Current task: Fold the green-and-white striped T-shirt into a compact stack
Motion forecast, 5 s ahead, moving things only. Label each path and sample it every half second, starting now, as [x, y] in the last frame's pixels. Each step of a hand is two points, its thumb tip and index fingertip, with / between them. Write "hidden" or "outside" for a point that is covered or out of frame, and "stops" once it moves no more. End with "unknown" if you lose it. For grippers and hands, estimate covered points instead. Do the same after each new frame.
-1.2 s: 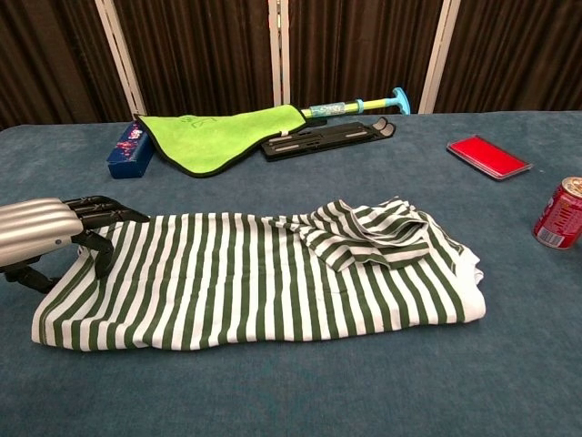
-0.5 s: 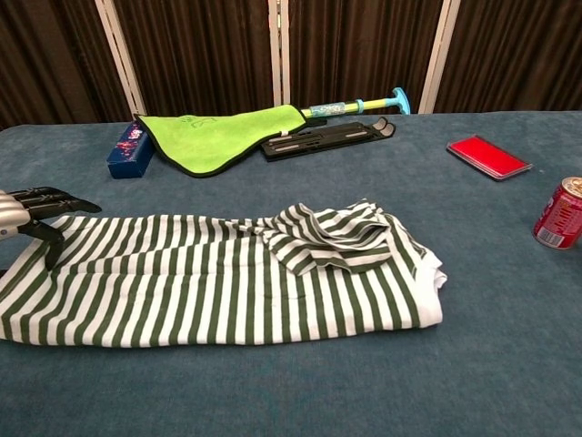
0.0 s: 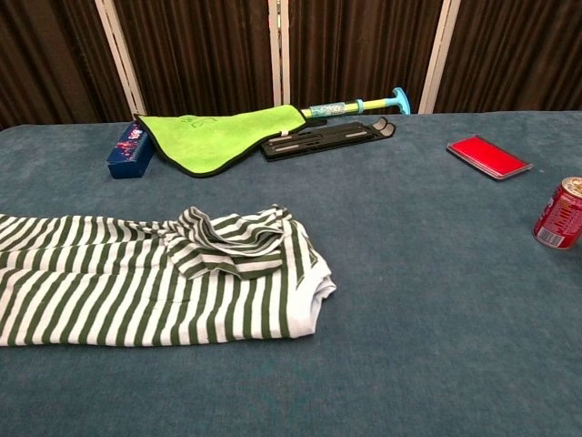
green-and-white striped T-shirt: [111, 278] [73, 277] [105, 261] [142, 265] [163, 275] stops
silver and black robot hand: outside outside [5, 175]/[24, 170] [129, 202]/[150, 195] [202, 252]/[233, 210] [222, 249]/[269, 137] [194, 192]/[233, 58] [170, 275]/[226, 164] [221, 308]/[273, 202] [238, 281]/[284, 166] [209, 229]/[249, 106]

